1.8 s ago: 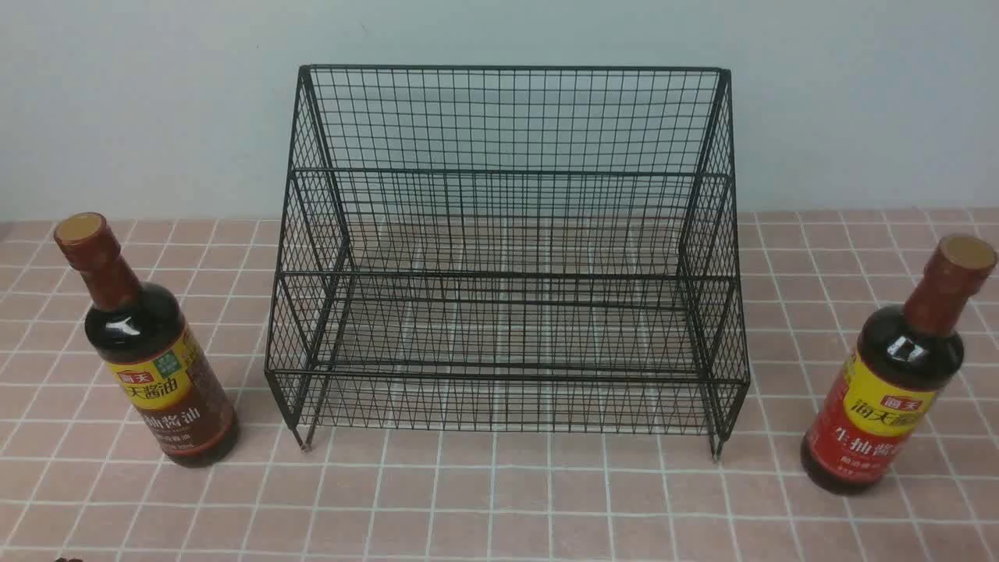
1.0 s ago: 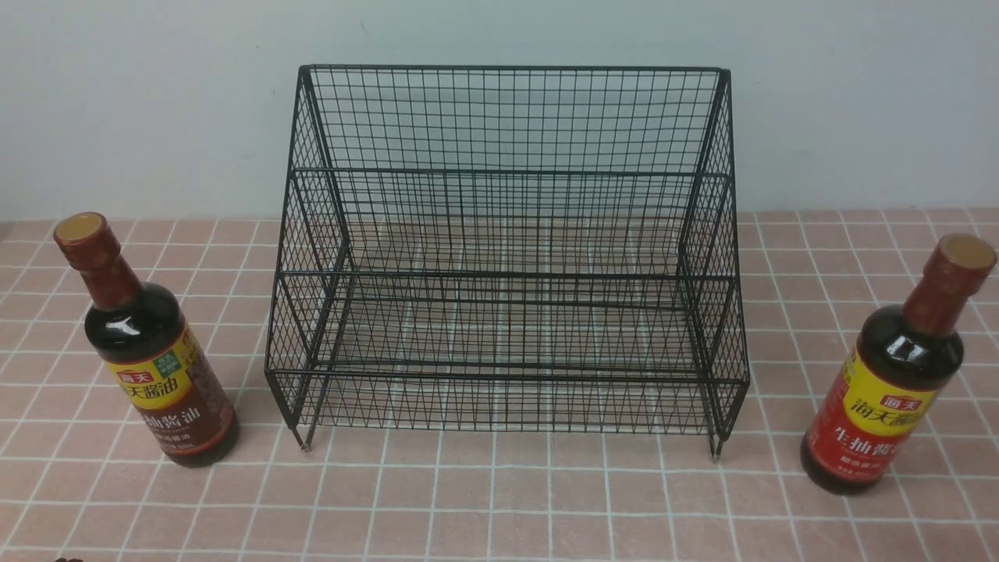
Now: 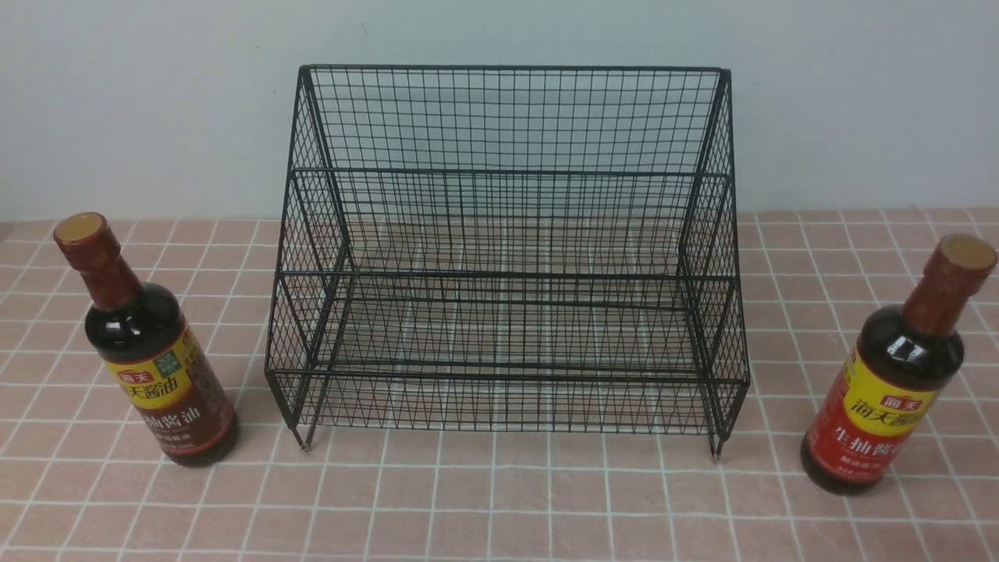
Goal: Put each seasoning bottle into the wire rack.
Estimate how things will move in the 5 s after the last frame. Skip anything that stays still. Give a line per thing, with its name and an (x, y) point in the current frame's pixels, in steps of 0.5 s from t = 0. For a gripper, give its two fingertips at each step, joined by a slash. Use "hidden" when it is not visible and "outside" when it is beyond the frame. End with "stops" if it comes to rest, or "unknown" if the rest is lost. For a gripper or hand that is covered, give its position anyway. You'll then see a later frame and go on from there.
soy sauce bottle with brown label: (153, 356) (153, 356) (153, 356) (151, 356) (129, 284) (125, 139) (297, 131) (377, 164) (393, 225) (403, 237) (405, 237)
robot's left gripper: outside (58, 224)/(70, 225) (5, 207)/(114, 200) (54, 233)/(147, 225) (113, 220)/(152, 219) outside outside (379, 4)/(415, 10) (395, 133)/(427, 141) (395, 139)/(436, 147) (331, 50)/(413, 63)

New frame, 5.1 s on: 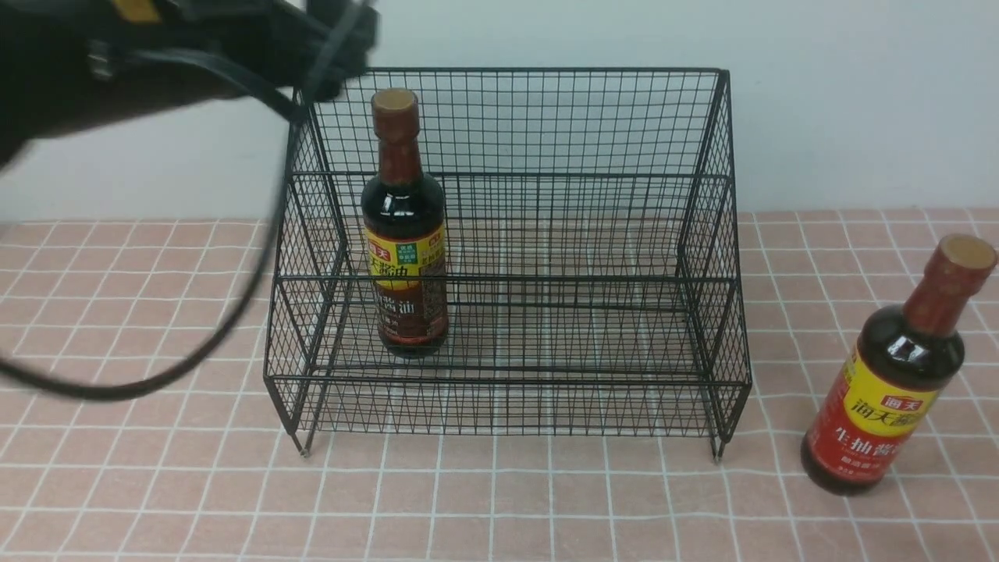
robot's left gripper: (297, 17)/(378, 29) (19, 23)/(19, 23) outside outside outside stops

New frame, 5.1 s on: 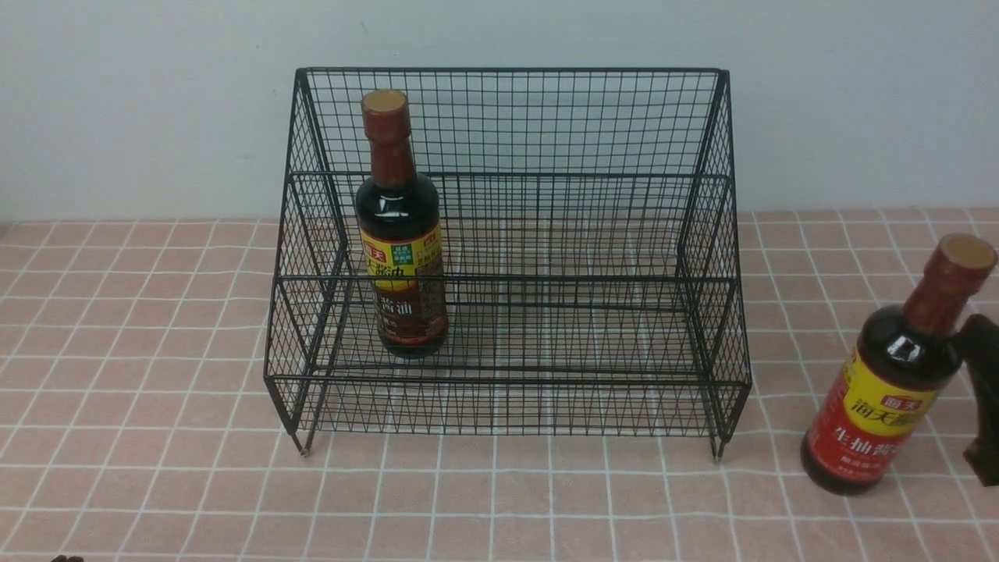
soy sauce bottle with red label: (893, 379) (889, 381) (886, 382) (876, 208) (779, 33) (684, 20) (648, 73) (624, 132) (617, 160) (619, 166) (622, 172)
robot's right gripper: (986, 336)/outside (884, 319)/(969, 310) (877, 274)/(914, 269) (865, 115)/(905, 103) outside outside outside (595, 37)/(621, 32) (588, 72)/(613, 66) (575, 88)/(596, 70) (578, 84)/(600, 68)

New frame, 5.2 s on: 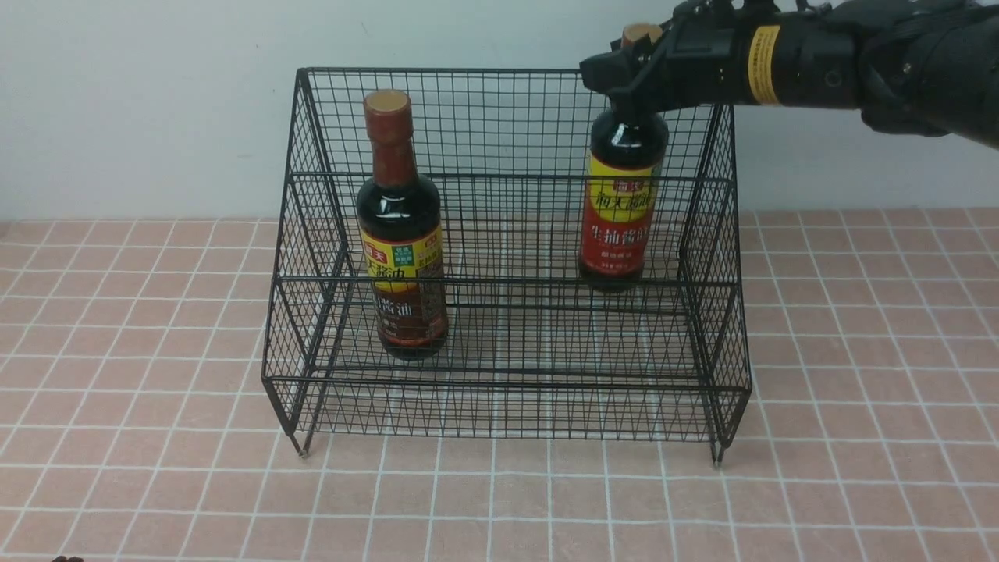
robot's right gripper: (585, 74)/(611, 58) (587, 58)/(614, 41) outside outside outside outside outside outside stops

